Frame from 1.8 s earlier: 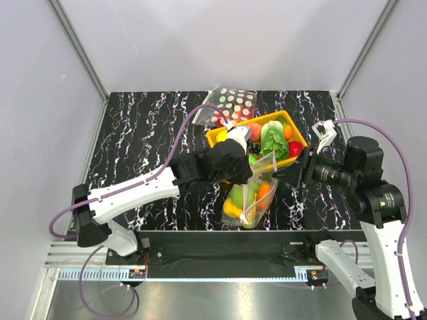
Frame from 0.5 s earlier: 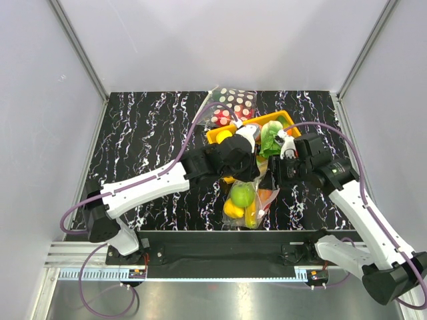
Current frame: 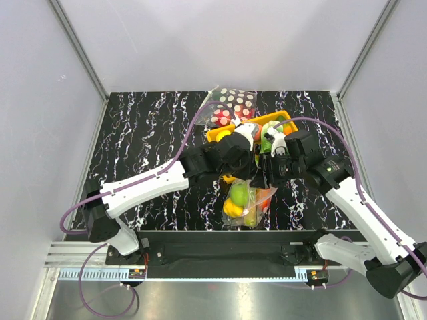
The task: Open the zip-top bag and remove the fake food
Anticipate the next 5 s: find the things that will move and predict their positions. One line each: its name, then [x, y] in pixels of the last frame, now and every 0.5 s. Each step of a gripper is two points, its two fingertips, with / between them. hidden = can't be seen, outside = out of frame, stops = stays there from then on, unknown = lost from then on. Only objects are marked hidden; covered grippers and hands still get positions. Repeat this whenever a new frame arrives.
clear zip-top bag: [249, 199] [248, 198] [251, 195] [251, 195] [249, 196] [247, 197] [247, 198] [249, 200] [251, 202] [253, 204] [257, 208]
green apple: [242, 194] [240, 192] [242, 191] [242, 191] [241, 191] [238, 192] [242, 195] [244, 196] [245, 198] [247, 200] [251, 204]
yellow bell pepper: [233, 208] [232, 207] [236, 207] [237, 208] [236, 208] [233, 208] [234, 208] [236, 208] [237, 209] [239, 210] [241, 211]
yellow banana: [251, 212] [250, 209] [257, 207] [258, 208] [255, 210] [251, 211] [253, 213] [255, 215] [257, 217] [259, 220] [263, 224]
orange mango: [264, 199] [264, 199] [266, 195] [266, 195] [264, 196] [262, 198] [264, 200] [265, 202] [267, 203] [269, 205] [272, 208]
pale green cabbage: hidden hidden [252, 182] hidden hidden hidden hidden hidden hidden hidden [260, 189]
robot's left gripper: [258, 171]/[258, 171] [254, 170]/[254, 170] [252, 172]/[252, 172] [253, 174]/[253, 174] [252, 176]/[252, 176] [243, 180]/[243, 180] [230, 174]/[246, 179] [228, 185]/[243, 188] [234, 182]/[243, 184] [240, 188]/[251, 191] [253, 193]/[260, 195]
robot's right gripper: [250, 184]/[257, 182] [249, 185]/[259, 182] [258, 181]/[270, 179] [259, 178]/[271, 177] [249, 181]/[260, 179] [240, 185]/[251, 183] [247, 183]/[258, 181] [250, 184]/[261, 183] [246, 188]/[254, 187] [252, 194]/[261, 193] [260, 198]/[271, 197]

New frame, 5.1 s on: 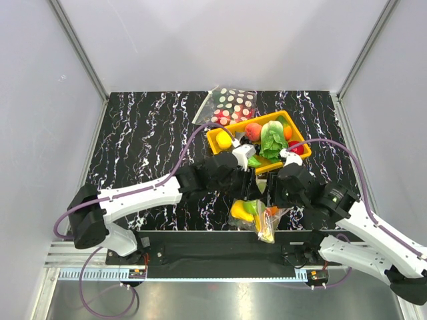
clear zip-top bag: [258, 209] [258, 209] [258, 210] [258, 209] [255, 203] [252, 194] [248, 196] [246, 198] [243, 199] [239, 200] [236, 202]
green apple: [252, 205] [253, 205] hidden hidden [250, 203] [245, 198] [242, 196] [241, 196] [236, 199] [230, 203] [225, 207]
yellow bell pepper: [242, 211] [242, 212] [242, 212] [242, 210] [239, 208] [236, 206] [233, 204] [232, 205] [228, 209] [224, 215] [220, 220]
yellow banana: [264, 225] [264, 226] [264, 226] [264, 225] [260, 220] [256, 214] [250, 212] [247, 211] [245, 214] [242, 218] [239, 221]
orange mango: [272, 209] [272, 209] [272, 209] [272, 208] [267, 206] [262, 204] [262, 203] [261, 203] [257, 205] [252, 207] [248, 210]
pale green cabbage: [260, 189] [261, 189] [262, 190] hidden [262, 188] hidden [252, 179] hidden hidden hidden [234, 195]
robot's left gripper: [255, 193]/[262, 196] [256, 197]/[263, 201] [256, 203]/[265, 209] [264, 209]/[264, 209] [258, 199]/[258, 199] [254, 191]/[254, 191] [252, 187]/[252, 187] [253, 188]/[253, 188] [247, 184]/[247, 184] [242, 184]/[242, 184] [216, 181]/[234, 186]
robot's right gripper: [261, 198]/[272, 197] [262, 198]/[274, 198] [262, 197]/[274, 197] [263, 196]/[276, 196] [259, 194]/[273, 194] [250, 188]/[261, 187] [252, 192]/[264, 193] [245, 188]/[258, 187] [236, 184]/[247, 185] [231, 186]/[242, 187] [243, 185]/[252, 186]

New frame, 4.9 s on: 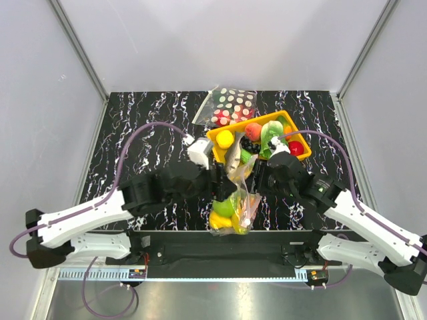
clear zip-top bag: [236, 201] [237, 208] [241, 212] [244, 210] [244, 210] [244, 211] stops
green apple: [225, 206] [229, 211] [236, 213] [242, 211] [243, 211] [245, 213] [246, 214] [248, 215] stops
yellow bell pepper: [220, 220] [221, 223] [224, 222] [227, 219] [226, 217] [227, 217] [227, 215] stops
yellow banana: [239, 221] [240, 225] [248, 226] [252, 225] [250, 227] [250, 229] stops
orange mango: [248, 209] [248, 211] [256, 208] [261, 206] [260, 208] [260, 208] hidden hidden hidden hidden hidden
pale green cabbage: [234, 195] [231, 195] [234, 194] [238, 191] [239, 191] [240, 191] stops
robot's left gripper: [219, 181]/[236, 186] [205, 201]/[223, 204] [224, 205]/[230, 206] [232, 208]/[232, 208] [231, 207]/[231, 207] [232, 208]/[232, 208] [236, 208]/[236, 208] stops
robot's right gripper: [242, 185]/[251, 186] [243, 188]/[253, 189] [239, 195]/[248, 195] [240, 201]/[250, 201] [255, 202]/[264, 202] [252, 205]/[260, 205] [247, 212]/[258, 210] [246, 212]/[258, 209] [246, 209]/[255, 207] [245, 208]/[254, 206] [249, 213]/[259, 210]

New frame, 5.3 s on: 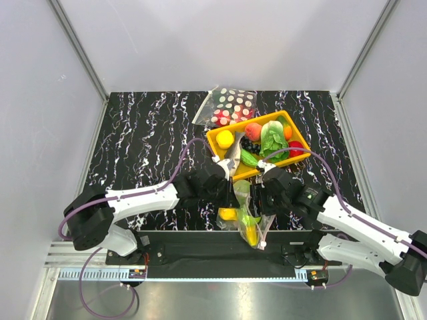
clear zip-top bag: [246, 213] [245, 212] [243, 211] [242, 210] [240, 209] [238, 210] [231, 211] [230, 211] [230, 211] [233, 208] [238, 206]
green apple: [250, 216] [250, 214] [258, 210] [266, 206] [272, 196] [261, 153] [252, 138] [253, 140] [252, 146] stops
yellow bell pepper: [229, 213] [228, 212] [226, 211] [225, 210] [224, 209] [221, 208] [216, 207] [216, 207] [216, 207] [218, 206] [222, 204]
yellow banana: [251, 231] [250, 230] [248, 226] [246, 222] [244, 220] [238, 221] [231, 223] [229, 223] [229, 223] [232, 219] [237, 216]
pale green cabbage: [243, 191] [242, 190] [241, 190] [241, 191] [240, 192] [236, 193] [234, 195] [233, 195] [233, 195] [235, 194] [239, 194]
robot's left gripper: [239, 205]/[239, 205] [239, 204]/[239, 204] [239, 205]/[239, 205] [238, 202]/[238, 202] [232, 199]/[232, 199] [226, 198]/[226, 198] [220, 196]/[220, 196] [220, 197]/[220, 197] [220, 197]/[220, 197] [227, 191]/[227, 191] [233, 188]/[233, 188]
robot's right gripper: [248, 213]/[259, 210] [243, 211]/[257, 208] [239, 221]/[256, 215] [246, 215]/[262, 210] [256, 199]/[274, 196] [253, 153]/[272, 154] [245, 137]/[262, 137] [247, 139]/[264, 140] [246, 136]/[266, 137] [254, 156]/[269, 154] [240, 195]/[247, 192]

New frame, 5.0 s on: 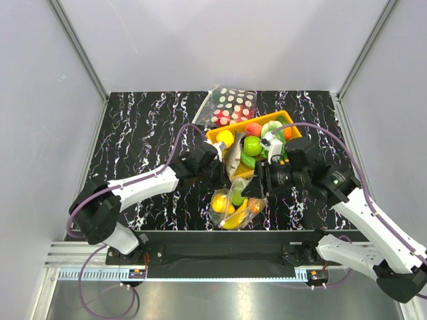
clear zip-top bag: [238, 206] [237, 206] [237, 207] [236, 209] [236, 211] [237, 208] [239, 205] [246, 202] [254, 199] stops
yellow bell pepper: [222, 204] [221, 204] [221, 203] [220, 203] [220, 204] [220, 205] [221, 205] [229, 206] [239, 207] stops
yellow banana: [237, 216] [237, 218] [236, 221] [233, 222] [233, 223] [238, 222] [245, 219] [253, 212] [260, 204] [260, 200] [256, 196]
orange mango: [255, 205] hidden hidden hidden hidden hidden hidden hidden hidden hidden [266, 201]
pale green cabbage: [239, 194] hidden hidden hidden hidden hidden [237, 185] [242, 186] [247, 187] [250, 182] [248, 179]
robot's left gripper: [233, 188]/[233, 188] [233, 188]/[233, 188] [233, 188]/[233, 188] [230, 191]/[230, 191] [232, 193]/[232, 193] [234, 193]/[234, 193] [233, 197]/[233, 197] [233, 197]/[233, 197] [239, 195]/[239, 195] [239, 196]/[248, 199] [233, 201]/[244, 204]
robot's right gripper: [242, 194]/[248, 191] [231, 205]/[238, 202] [232, 219]/[240, 215] [229, 226]/[244, 219] [227, 224]/[245, 218] [228, 222]/[246, 218] [240, 217]/[247, 217] [248, 206]/[255, 206] [256, 200]/[263, 200] [254, 190]/[261, 190] [249, 185]/[254, 185]

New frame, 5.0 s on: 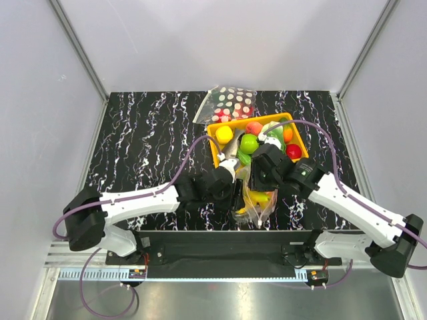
clear zip-top bag: [254, 197] [254, 202] [255, 206] [256, 208] [256, 207] [255, 205] [255, 203] [251, 197] [244, 191] [237, 193] [234, 202]
yellow bell pepper: [242, 205] [241, 203] [242, 201] [243, 201] [242, 199] [241, 198] [240, 198] [233, 195] [223, 192] [212, 191] [207, 195]
yellow banana: [256, 196] [256, 208] [256, 217] [256, 220] [256, 221] [255, 218] [254, 213] [251, 202] [248, 190] [236, 195] [230, 203]
orange mango: [266, 201] [267, 206] [268, 210] hidden hidden hidden hidden [254, 206] [239, 201] [222, 204] [214, 209]
pale green cabbage: [248, 179] [250, 182] [253, 184] [252, 184] [250, 183] [250, 182] [250, 182] [245, 182] [238, 182] [229, 185] [223, 189]
robot's left gripper: [233, 201]/[244, 204] [238, 203]/[238, 203] [236, 201]/[244, 203] [236, 202]/[249, 207] [228, 205]/[244, 210] [220, 212]/[237, 216] [235, 214]/[235, 214] [225, 208]/[225, 208] [208, 201]/[208, 201] [190, 195]/[190, 195] [192, 196]/[192, 196]
robot's right gripper: [249, 185]/[254, 185] [254, 193]/[254, 193] [260, 211]/[263, 211] [256, 220]/[268, 219] [254, 223]/[260, 222] [255, 220]/[258, 220] [254, 218]/[257, 217] [256, 201]/[259, 201] [254, 192]/[257, 192] [250, 191]/[250, 191] [252, 202]/[252, 202]

